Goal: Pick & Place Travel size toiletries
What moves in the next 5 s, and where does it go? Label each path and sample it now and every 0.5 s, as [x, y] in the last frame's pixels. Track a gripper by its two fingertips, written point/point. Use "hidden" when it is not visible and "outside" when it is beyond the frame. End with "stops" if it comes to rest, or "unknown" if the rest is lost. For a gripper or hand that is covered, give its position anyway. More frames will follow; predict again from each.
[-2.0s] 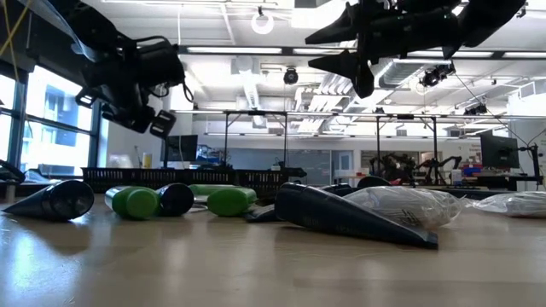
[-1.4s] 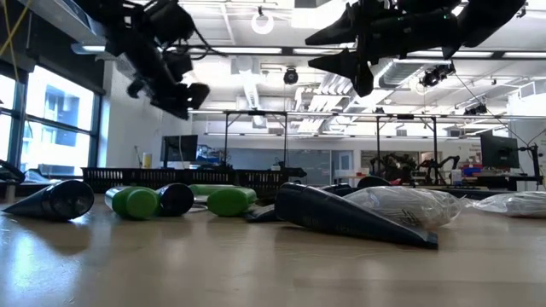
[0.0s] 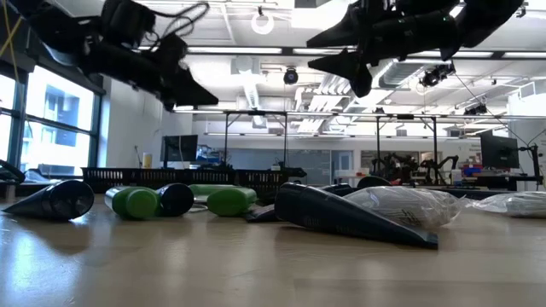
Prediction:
robot's left gripper: [218, 101]/[219, 100] [199, 90]/[199, 89] [188, 81]/[187, 81] [188, 82]/[188, 81] [188, 85]/[188, 84] stops
robot's right gripper: [307, 48]/[308, 65] [305, 59]/[308, 67] [310, 66]/[311, 75] [320, 76]/[318, 80] [322, 83]/[322, 86] [317, 75]/[318, 82] [315, 116]/[309, 124] [326, 186]/[316, 188] [327, 207]/[316, 205] [323, 205]/[315, 202] [319, 203]/[313, 201]

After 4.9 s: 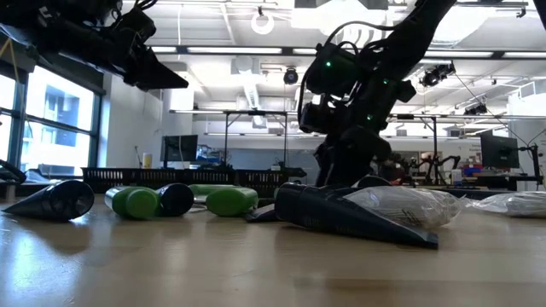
small green bottle: hidden [305, 195] [305, 195] [303, 179] [300, 163] [292, 140] [279, 113] [275, 106] stops
robot's left gripper: [188, 86]/[188, 86] [188, 86]/[188, 86] [188, 86]/[188, 86] [188, 86]/[188, 86] [188, 86]/[188, 86] [188, 89]/[189, 86] [196, 93]/[200, 83] [218, 99]/[218, 87] [234, 96]/[232, 85] [253, 103]/[256, 96] [260, 105]/[263, 97]
robot's right gripper: [319, 203]/[313, 201] [316, 201]/[311, 200] [316, 201]/[311, 200] [314, 195]/[311, 195] [309, 180]/[306, 180] [289, 123]/[289, 124] [280, 111]/[283, 111] [278, 107]/[281, 108] stops

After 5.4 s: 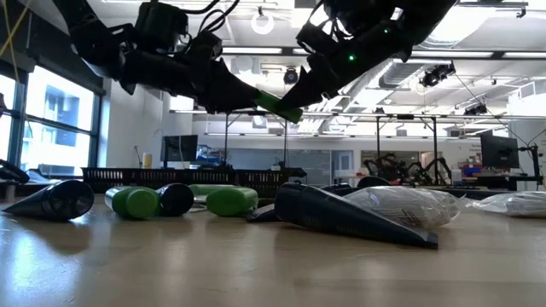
small green bottle: [274, 104] [275, 106] [277, 108] [277, 109] [277, 110] [277, 110] [277, 111] [277, 112] [277, 113] [277, 113] [270, 118]
robot's left gripper: [259, 106]/[262, 98] [258, 109]/[259, 100] [258, 109]/[259, 99] [258, 108]/[259, 101] [259, 105]/[259, 102] [259, 105]/[259, 102] [259, 106]/[259, 102] [259, 106]/[259, 103] [259, 106]/[259, 103] [259, 106]/[259, 103] [254, 111]/[257, 109]
robot's right gripper: [277, 107]/[280, 108] [282, 115]/[284, 114] [281, 113]/[283, 113] [280, 112]/[282, 112] [280, 112]/[282, 112] [280, 112]/[282, 112] [280, 112]/[282, 112] [283, 110]/[287, 107] [316, 85]/[320, 87] [327, 100]/[328, 102] [325, 110]/[325, 110]

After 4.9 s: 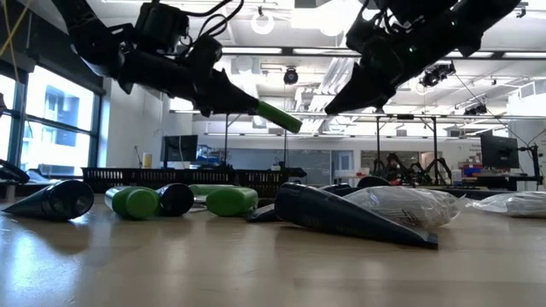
small green bottle: [275, 115] [251, 129] [226, 143] hidden hidden hidden hidden hidden hidden hidden hidden
robot's left gripper: [256, 109]/[258, 107] [235, 116]/[240, 116] [212, 134]/[218, 135] [207, 151]/[213, 151] [206, 152]/[216, 152] [215, 150]/[220, 150] [233, 146]/[233, 146] [233, 147]/[233, 147] [237, 146]/[237, 146] [248, 111]/[249, 111] [247, 88]/[247, 87]
robot's right gripper: [325, 111]/[325, 111] [322, 105]/[322, 105] stops

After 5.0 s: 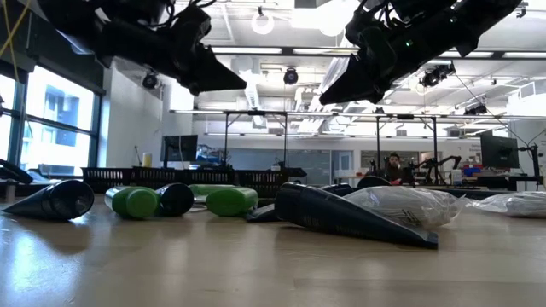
clear plastic bag of white items: [522, 204] [522, 204] [522, 204] [522, 204] [522, 204] [522, 204] [520, 203] [501, 201] [436, 196] [394, 195] [384, 195]
robot's left gripper: [247, 88]/[247, 87] [244, 92]/[244, 92] [231, 85]/[231, 85] [209, 74]/[209, 74] [208, 77]/[208, 77] [206, 84]/[206, 84] stops
robot's right gripper: [319, 101]/[319, 101] [317, 96]/[317, 96] [314, 90]/[314, 90] [316, 94]/[316, 94] [376, 142]/[376, 142] [473, 165]/[473, 165] [544, 192]/[544, 192] [499, 207]/[499, 207] [412, 196]/[412, 196] [359, 192]/[359, 192] [349, 182]/[349, 182]

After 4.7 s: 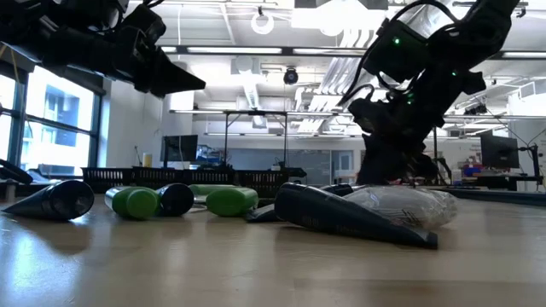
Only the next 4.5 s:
robot's right gripper: [355, 189]/[355, 190] [349, 168]/[349, 168] [409, 171]/[409, 171] [413, 177]/[413, 177] [414, 178]/[420, 180] [406, 174]/[428, 184] [398, 169]/[423, 183] [383, 167]/[407, 182] [371, 187]/[395, 202] [361, 193]/[382, 208]

